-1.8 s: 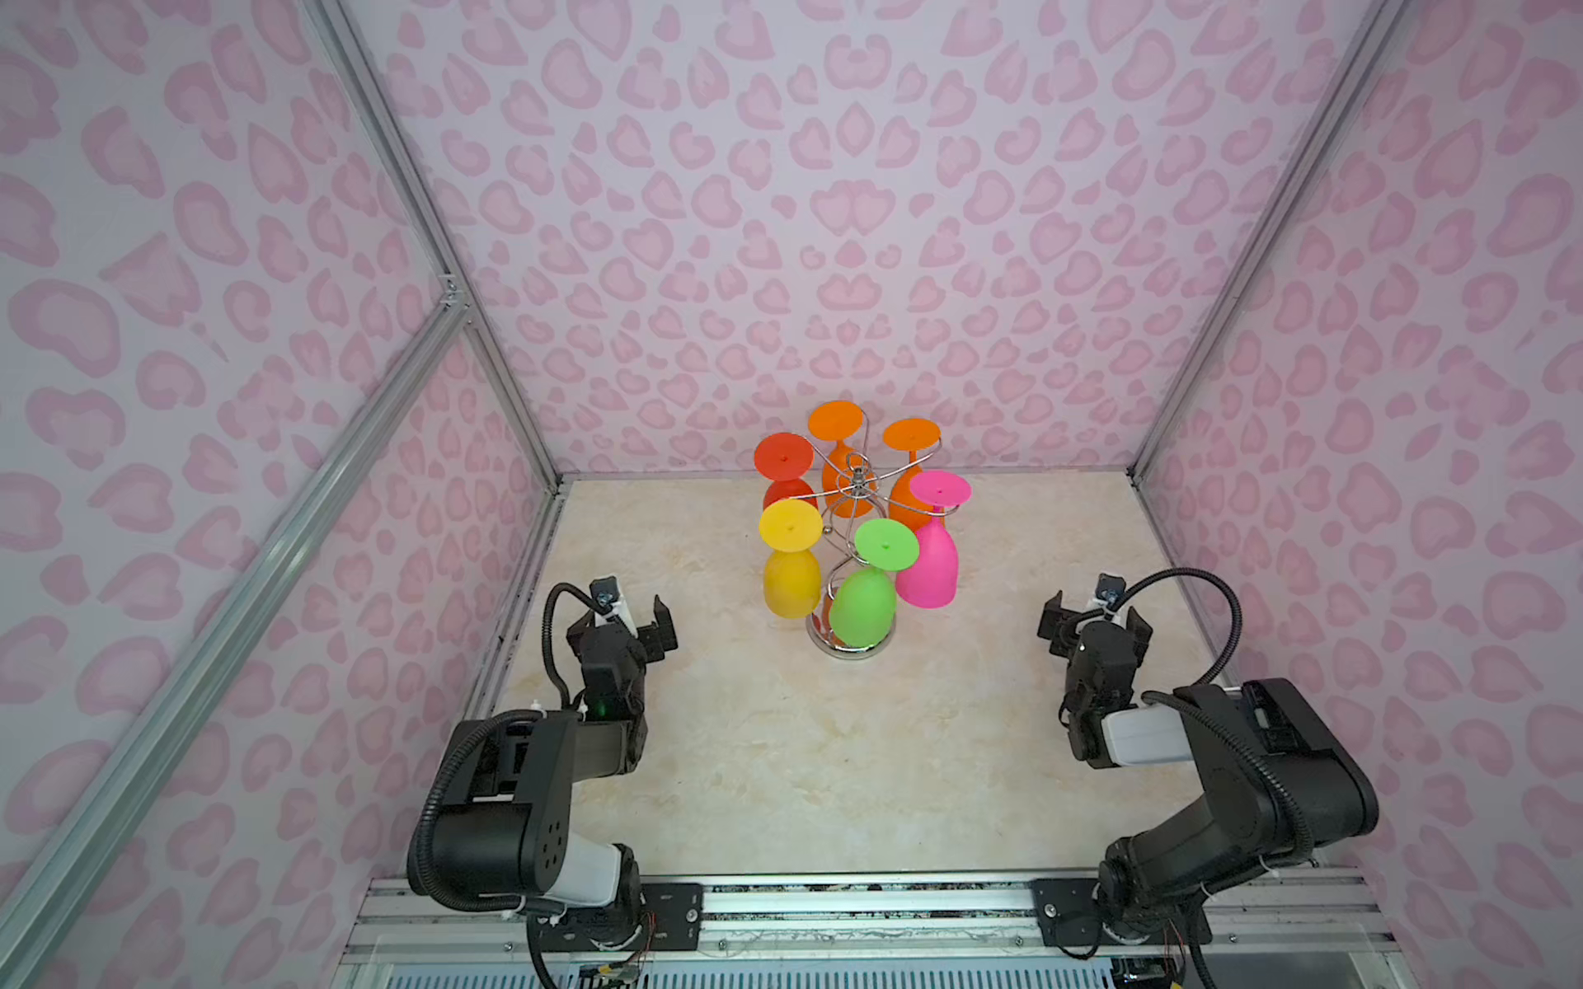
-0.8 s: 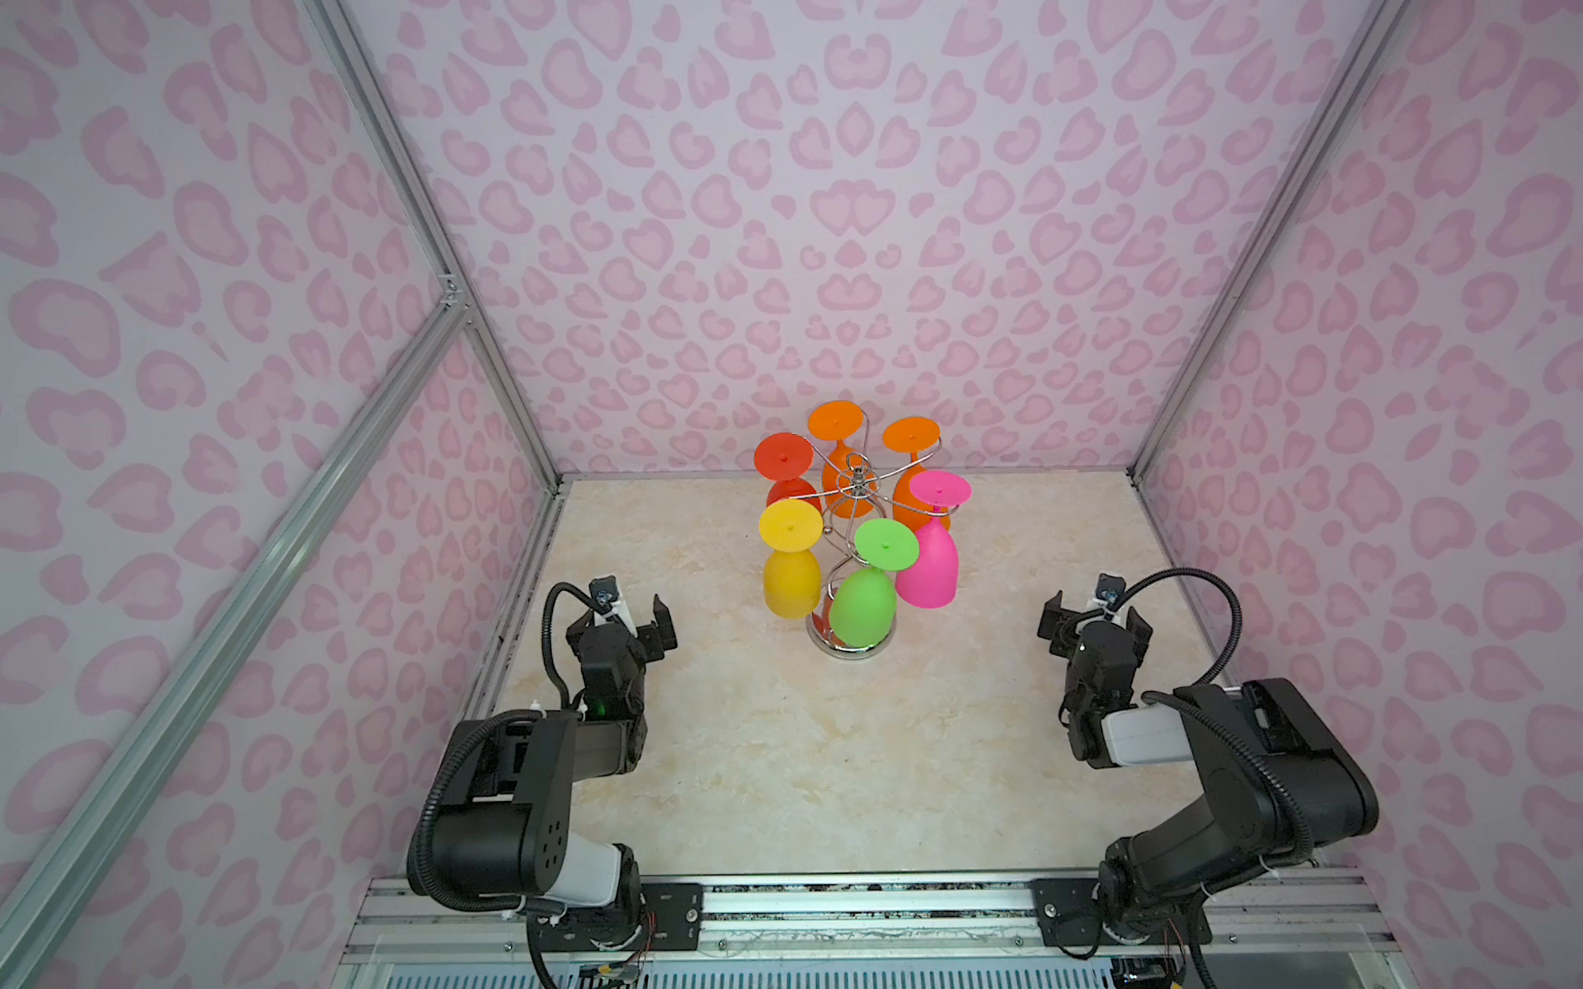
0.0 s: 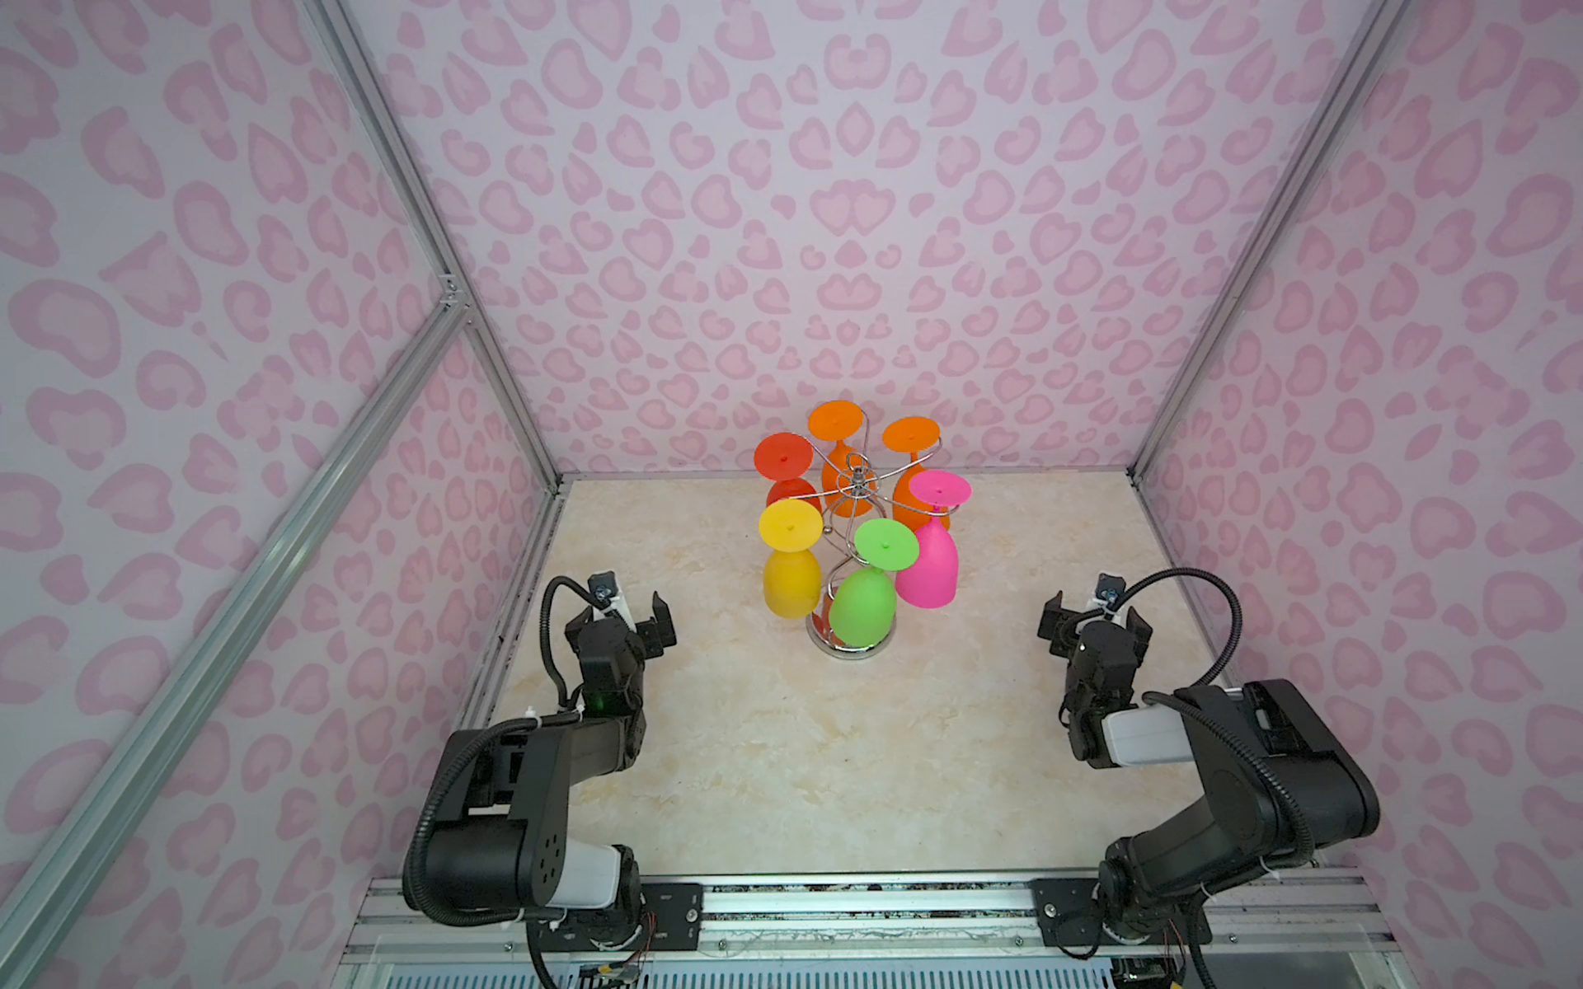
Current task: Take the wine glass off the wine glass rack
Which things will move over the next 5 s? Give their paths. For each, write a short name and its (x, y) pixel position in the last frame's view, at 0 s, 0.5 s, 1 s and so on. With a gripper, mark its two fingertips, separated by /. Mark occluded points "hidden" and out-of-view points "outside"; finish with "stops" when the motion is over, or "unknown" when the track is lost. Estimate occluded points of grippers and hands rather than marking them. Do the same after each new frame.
robot's left gripper: (593, 607)/(654, 595) (567, 559)/(634, 539) (590, 546)/(648, 527) (605, 552)/(661, 536) (607, 556)/(663, 540) stops
robot's right gripper: (1063, 595)/(1126, 610) (1067, 507)/(1130, 522) (1027, 374)/(1060, 392) (962, 387)/(976, 408) (936, 403)/(950, 420) (923, 409)/(934, 422) stops

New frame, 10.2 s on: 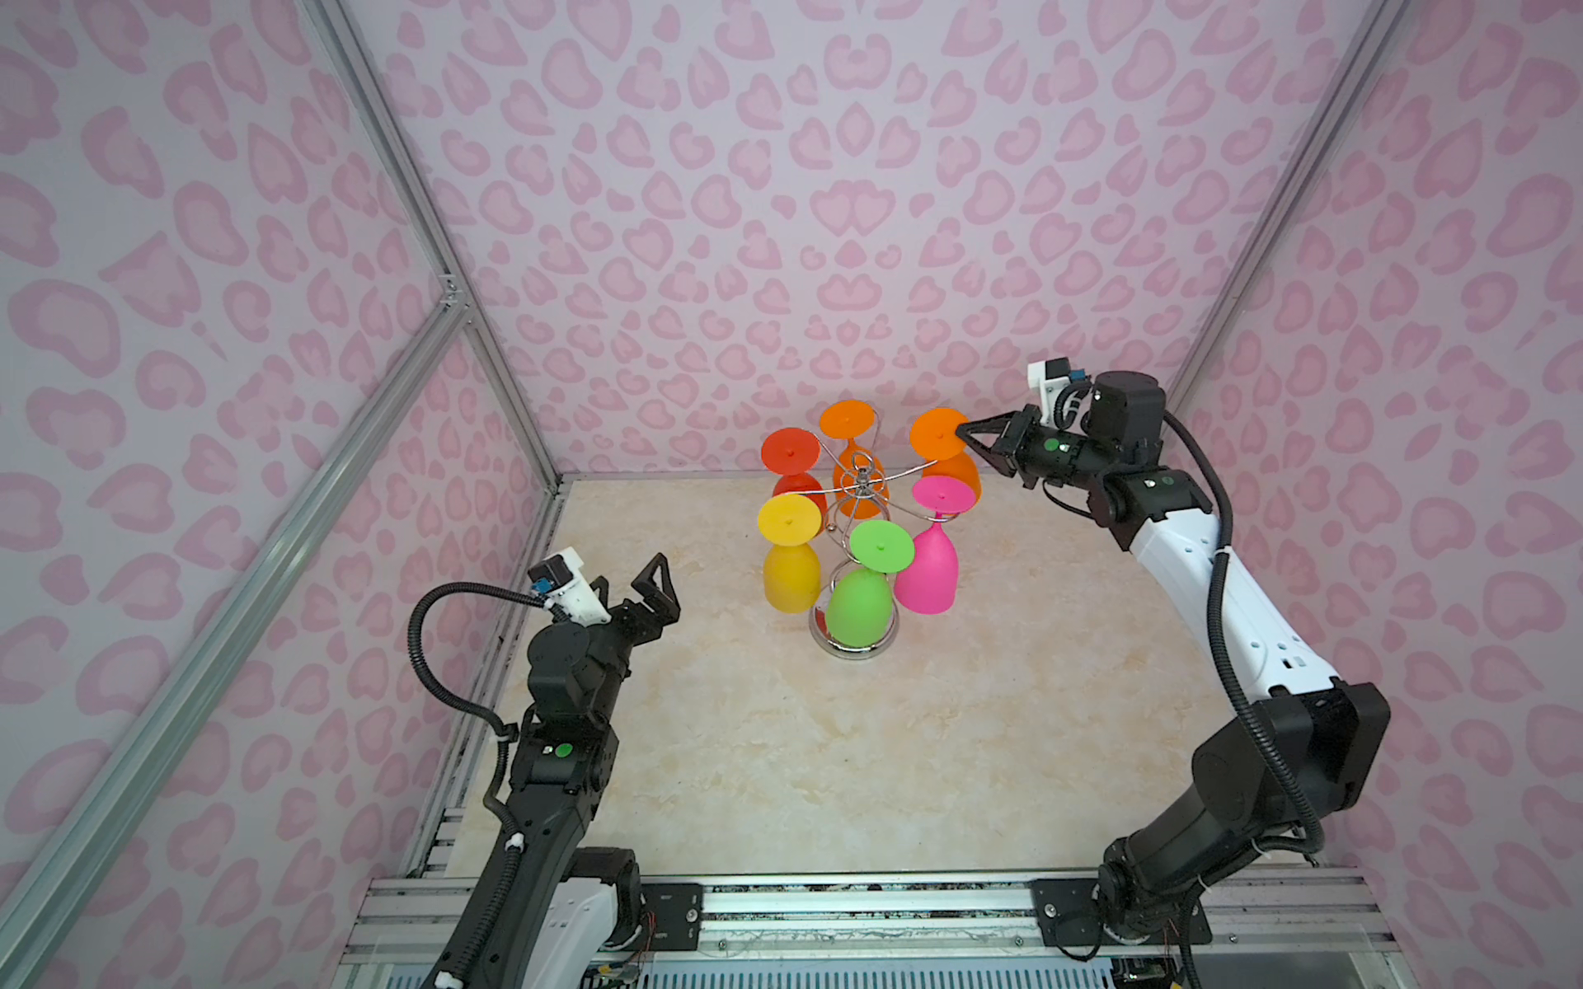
orange wine glass: (947, 460) (930, 480) (910, 467) (922, 440) (996, 396) (968, 396) (895, 412) (854, 422) (842, 426) (836, 433) (836, 448)
robot's left gripper: (604, 578)/(661, 557) (604, 578)/(661, 557) (604, 579)/(661, 559) (605, 580)/(661, 560) (596, 557)/(653, 539) (668, 464)/(704, 477) (739, 431)/(746, 463) (768, 423)/(764, 450) (782, 430)/(777, 446) (780, 440)/(779, 443) (772, 456)/(772, 458)
robot's right gripper: (957, 430)/(958, 431) (944, 443)/(944, 443) (927, 429)/(927, 429) (929, 406)/(929, 406) (1041, 373)/(1041, 373) (1085, 348)/(1085, 348) (977, 418)/(976, 418) (947, 432)/(946, 431) (932, 421)/(932, 421) (944, 407)/(940, 407) (998, 384)/(973, 388)

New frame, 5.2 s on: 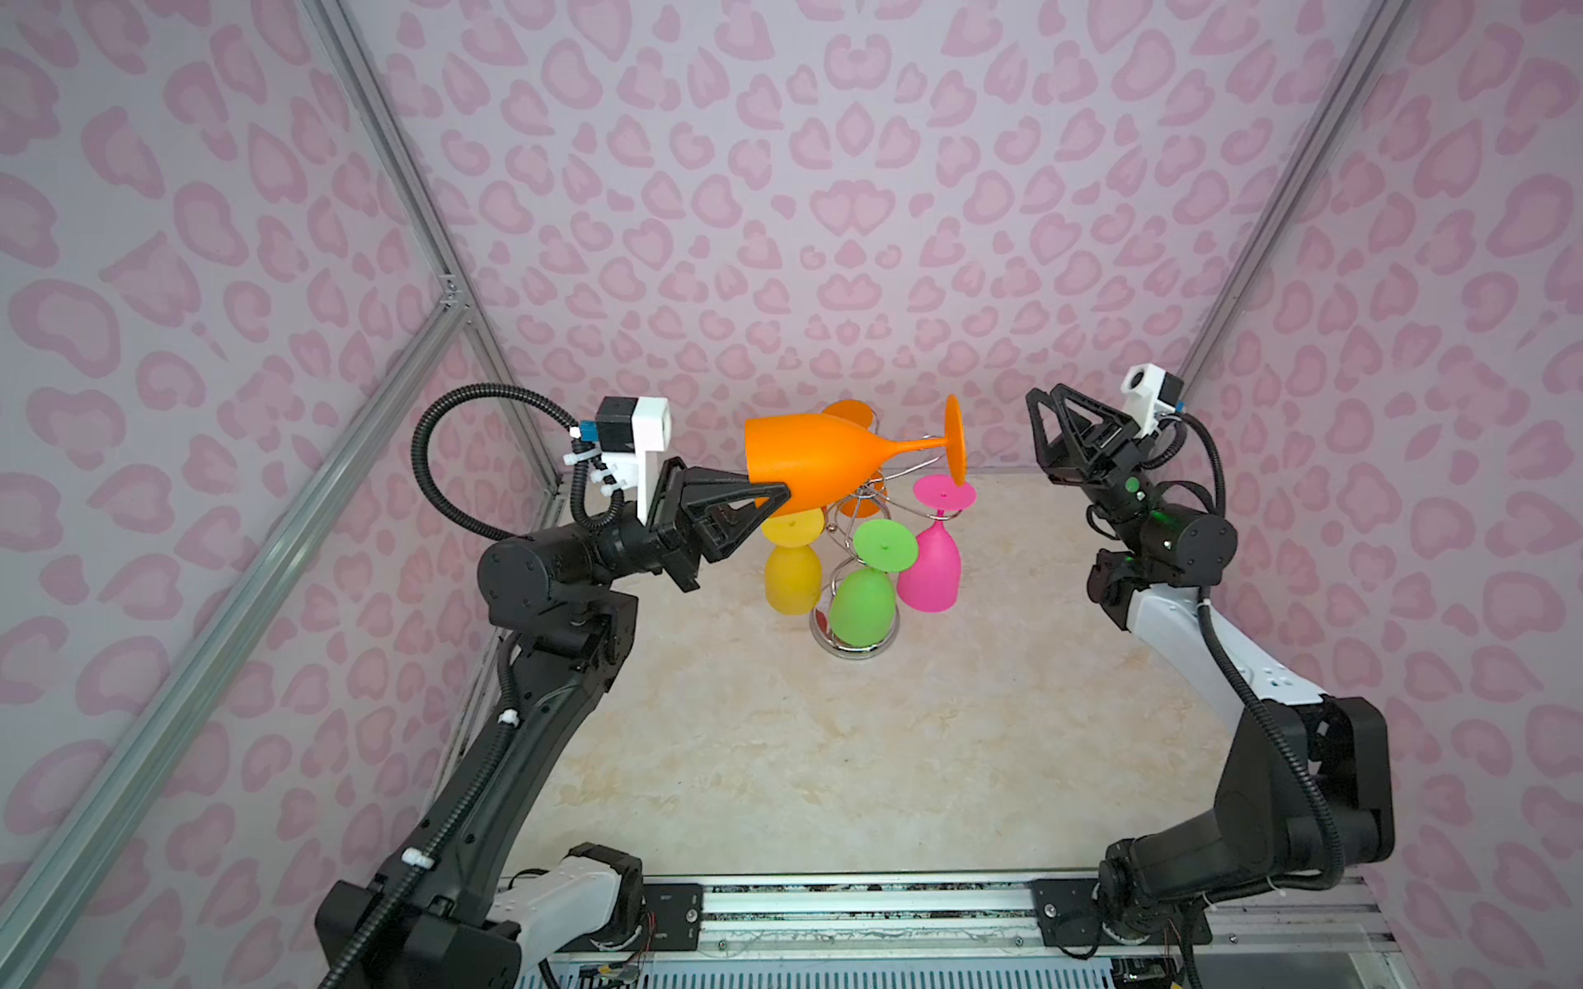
orange wine glass: (836, 455) (866, 570) (889, 670) (881, 694) (874, 707) (870, 714) stops
robot's left gripper: (788, 486)/(788, 489) (829, 590)/(830, 592) (881, 688)/(882, 691) (893, 724)/(894, 727) (887, 736)/(888, 738) (885, 734)/(889, 747) (884, 689)/(898, 733) (784, 595)/(825, 653) (693, 534)/(776, 574) stops
robot's right gripper: (1056, 388)/(1033, 392) (1083, 445)/(1082, 455) (1085, 497)/(1087, 510) (1076, 516)/(1079, 531) (1074, 520)/(1077, 534) (1074, 519)/(1076, 533) (1074, 516)/(1075, 531) (1003, 486)/(1006, 498) (966, 488)/(969, 500) (958, 480)/(961, 489) (959, 483)/(960, 486)

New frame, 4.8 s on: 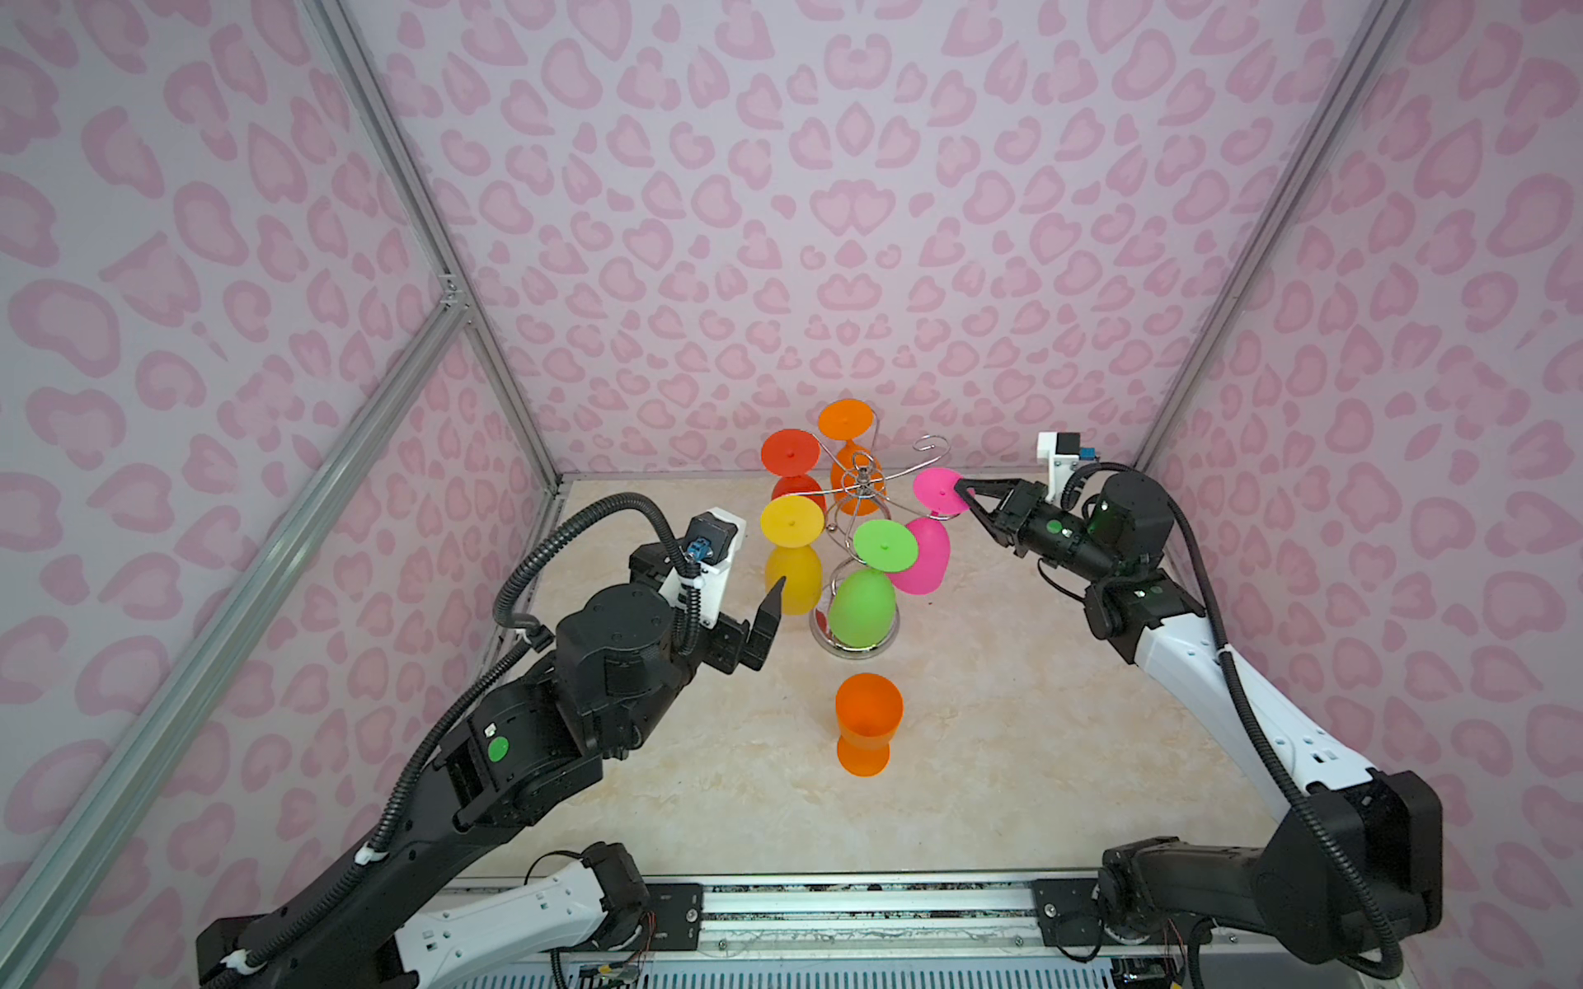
pink wine glass: (925, 537) (937, 517) (945, 512) (952, 517) (944, 517) (931, 517) (932, 510) (956, 493) (1001, 466) (1085, 411) (984, 406)
robot's left gripper: (699, 537)/(781, 578) (701, 538)/(783, 580) (705, 539)/(786, 582) (711, 540)/(791, 584) (713, 540)/(793, 584) (715, 540)/(794, 584) (713, 542)/(793, 586) (711, 542)/(791, 586) (710, 545)/(788, 587) (762, 508)/(824, 555) (825, 440)/(837, 469)
robot's right gripper: (957, 484)/(959, 489) (961, 482)/(961, 482) (969, 476)/(969, 476) (979, 483)/(979, 483) (968, 490)/(968, 490) (950, 488)/(950, 488) (935, 476)/(935, 476) (941, 456)/(941, 456) (1019, 445)/(1019, 445) (1166, 396)/(1166, 396) (1064, 411)/(1064, 411)

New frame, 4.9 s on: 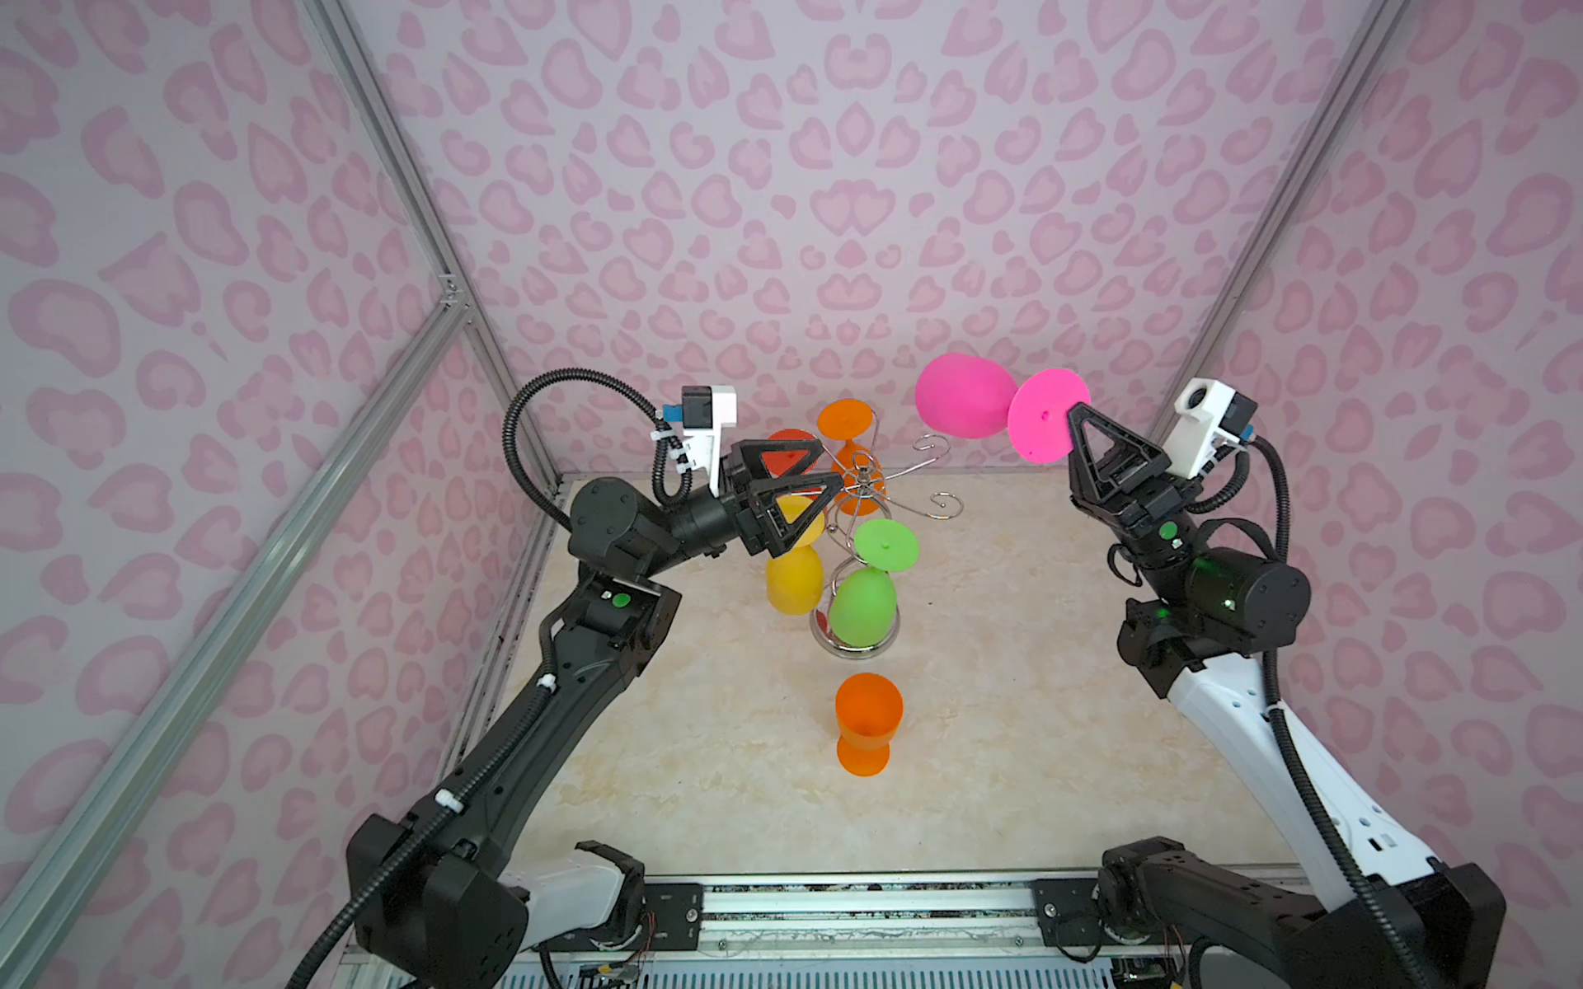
pink wine glass: (994, 403) (945, 417) (896, 431) (875, 435) (823, 489) (771, 542) (744, 596) (755, 652) (767, 707) stops
robot's left gripper: (821, 446)/(840, 479) (828, 430)/(831, 452) (828, 428)/(829, 448) (825, 435)/(825, 446) (815, 452)/(815, 454) (762, 525)/(762, 528) (719, 638)/(721, 640) (749, 701)/(751, 702) (777, 707)/(779, 708) (790, 711)/(792, 712) (789, 706)/(812, 716)
robot's right gripper: (1076, 407)/(1075, 407) (1033, 424)/(1033, 424) (984, 431)/(983, 431) (975, 426)/(975, 426) (972, 423)/(950, 426) (1052, 427)/(1031, 431) (1069, 467)/(1081, 477) (1061, 493)/(1076, 505) (1055, 501)/(1069, 513) stops

